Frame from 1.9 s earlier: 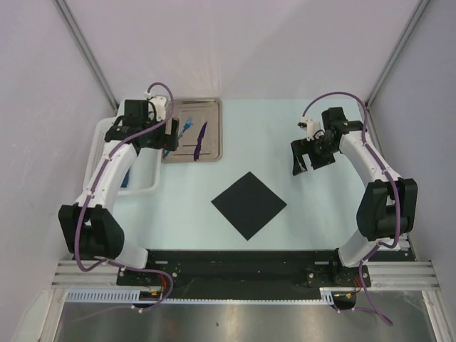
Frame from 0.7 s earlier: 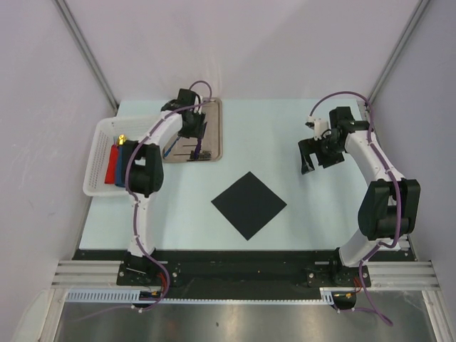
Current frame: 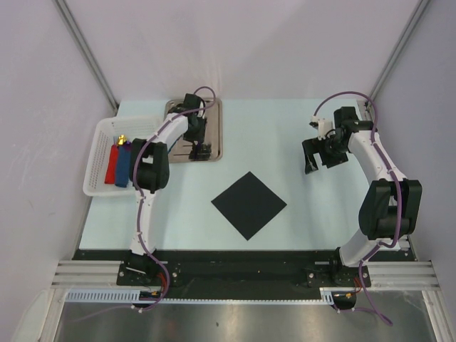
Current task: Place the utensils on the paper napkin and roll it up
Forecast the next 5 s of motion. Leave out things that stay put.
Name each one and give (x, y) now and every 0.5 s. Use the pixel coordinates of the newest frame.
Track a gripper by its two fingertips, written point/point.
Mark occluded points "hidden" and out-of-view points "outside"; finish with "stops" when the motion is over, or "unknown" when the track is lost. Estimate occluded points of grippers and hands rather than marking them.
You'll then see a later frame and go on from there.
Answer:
dark purple knife: (200, 141) (200, 141) (194, 144) (212, 168) (240, 190) (252, 196) (252, 197) (250, 195) (249, 193) stops
robot's left gripper: (195, 142)/(202, 143) (200, 144)/(201, 144) (194, 145)/(194, 145) (214, 166)/(214, 166) (243, 189)/(243, 189) (253, 195)/(253, 195) (252, 197)/(252, 197) (250, 195)/(250, 195) (249, 192)/(249, 192) (248, 192)/(248, 192) (244, 194)/(251, 193)
robot's right gripper: (307, 172)/(327, 166) (311, 170)/(331, 165) (310, 166)/(331, 161) (318, 158)/(340, 155) (315, 169)/(337, 167) (314, 172)/(336, 170) (314, 173)/(336, 172) (314, 175)/(335, 174) stops

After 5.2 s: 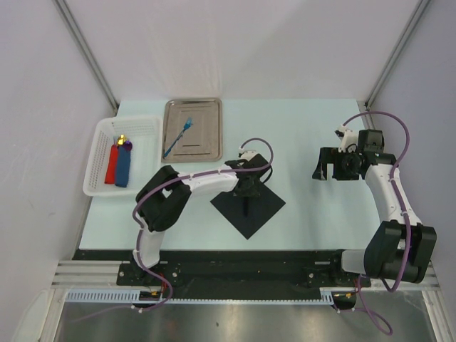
shiny blue fork: (178, 138) (178, 138) (178, 138) (178, 138) (179, 138) (182, 138) (200, 145) (245, 168) (253, 188) stops
robot's left gripper: (243, 193)/(253, 193) (224, 141)/(241, 142) (178, 112)/(192, 113) (179, 129)/(191, 131) (179, 133)/(189, 135) (185, 134)/(185, 134) (191, 123)/(191, 123) (240, 158)/(240, 158) (255, 180)/(255, 180) (253, 185)/(253, 185) (253, 184)/(253, 184)
robot's right gripper: (314, 176)/(335, 176) (313, 166)/(334, 166) (306, 160)/(325, 160) (305, 158)/(324, 158) (305, 156)/(324, 156) (304, 156)/(324, 156) (304, 157)/(323, 157) (300, 169)/(319, 169) (299, 173)/(319, 172) stops

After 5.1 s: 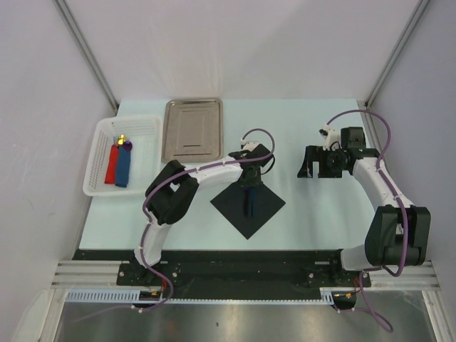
robot's left gripper: (253, 184)/(253, 184) (252, 184)/(253, 184) (250, 172)/(259, 171) (217, 171)/(220, 171) (218, 181)/(221, 181) (216, 182)/(219, 182) (215, 182)/(218, 182) (214, 182)/(218, 182) (214, 183)/(218, 182) (210, 172)/(223, 173) (240, 220)/(241, 233)
robot's right gripper: (299, 175)/(318, 175) (298, 175)/(317, 175) (290, 176)/(308, 175) (271, 180)/(274, 180) (259, 185)/(259, 185) (257, 188)/(258, 188) (255, 188)/(258, 188) (254, 189)/(258, 188) (253, 189)/(258, 188) (255, 183)/(261, 182) (260, 183)/(269, 182)

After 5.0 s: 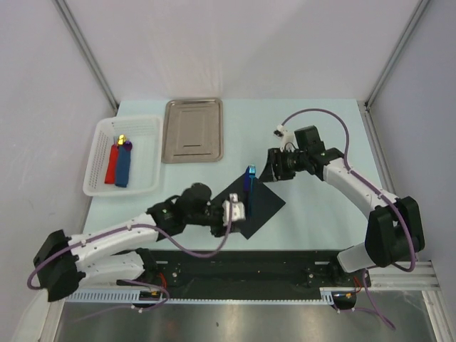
robot's left gripper: (239, 215)/(240, 228) (248, 240)/(247, 244) (251, 237)/(250, 241) (249, 237)/(249, 237) (256, 225)/(256, 225) (250, 217)/(250, 222) (250, 236)/(248, 241) (251, 236)/(251, 236) (252, 229)/(252, 229) (253, 232)/(251, 239) (249, 233)/(248, 239)
robot's right gripper: (259, 180)/(268, 179) (268, 190)/(279, 189) (273, 190)/(283, 191) (273, 192)/(283, 193) (272, 192)/(282, 193) (268, 193)/(277, 195) stops

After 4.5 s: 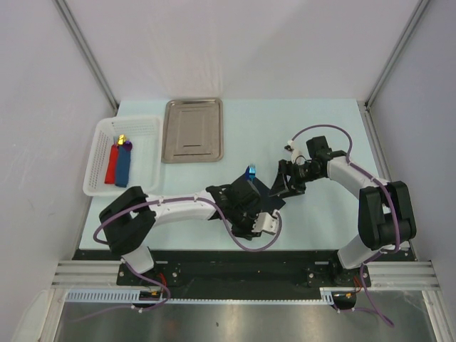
robot's left gripper: (253, 233)/(251, 239) (249, 234)/(247, 239) (249, 235)/(249, 235) (248, 227)/(248, 227) (249, 211)/(249, 211) (249, 207)/(249, 207) (250, 204)/(250, 204) (248, 202)/(249, 206) (241, 204)/(243, 207) (251, 211)/(252, 211) (254, 206)/(254, 206)
robot's right gripper: (269, 194)/(279, 196) (269, 194)/(279, 196) (269, 194)/(280, 196) (269, 193)/(279, 196) (266, 197)/(274, 199) (263, 205)/(266, 206) (258, 215)/(260, 215) stops

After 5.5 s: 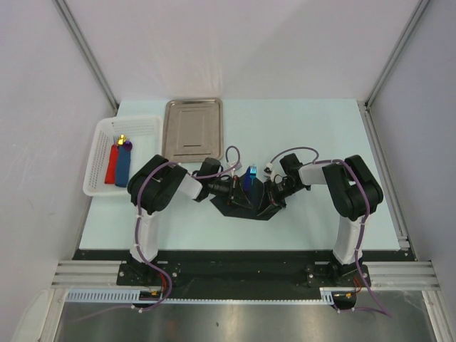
robot's left gripper: (252, 206)/(252, 206) (251, 206)/(251, 206) (251, 206)/(251, 206) (251, 206)/(251, 206) (251, 206)/(251, 206) (251, 206)/(251, 206) (251, 206)/(251, 206) (251, 205)/(251, 205) (239, 201)/(242, 200) (236, 206)/(239, 205) (240, 207)/(241, 207)
robot's right gripper: (257, 214)/(258, 214) (254, 211)/(255, 212) (253, 214)/(254, 214) (265, 196)/(277, 200) (272, 199)/(284, 205) (260, 199)/(266, 205) (259, 201)/(260, 202) (252, 202)/(253, 203) stops

